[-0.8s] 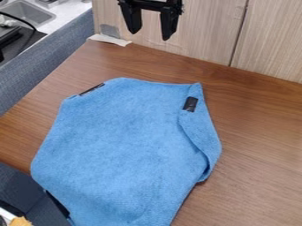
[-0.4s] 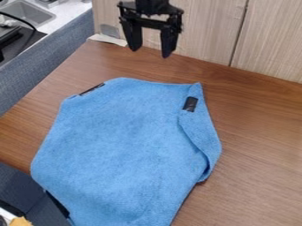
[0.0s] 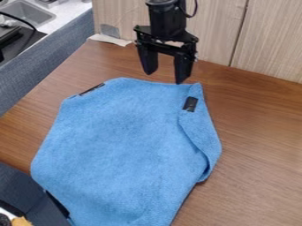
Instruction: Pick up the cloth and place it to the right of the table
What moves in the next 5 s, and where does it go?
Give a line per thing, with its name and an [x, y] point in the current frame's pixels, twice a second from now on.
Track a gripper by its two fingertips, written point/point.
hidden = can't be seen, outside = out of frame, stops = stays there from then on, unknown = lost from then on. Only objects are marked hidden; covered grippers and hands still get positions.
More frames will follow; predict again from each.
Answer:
blue cloth: [125, 151] [125, 151] [125, 151] [125, 151] [126, 151] [127, 152] [139, 149] [171, 136] [186, 133] [189, 133] [187, 133]
black robot gripper: [149, 74]/[178, 84] [141, 109]/[167, 123] [137, 117]/[156, 127] [133, 124]/[146, 131] [134, 126]/[142, 132] [138, 119]/[143, 123] [155, 82]/[160, 84] [202, 77]/[208, 79] [224, 100]/[230, 102] [224, 106]/[233, 109] [221, 105]/[242, 111]

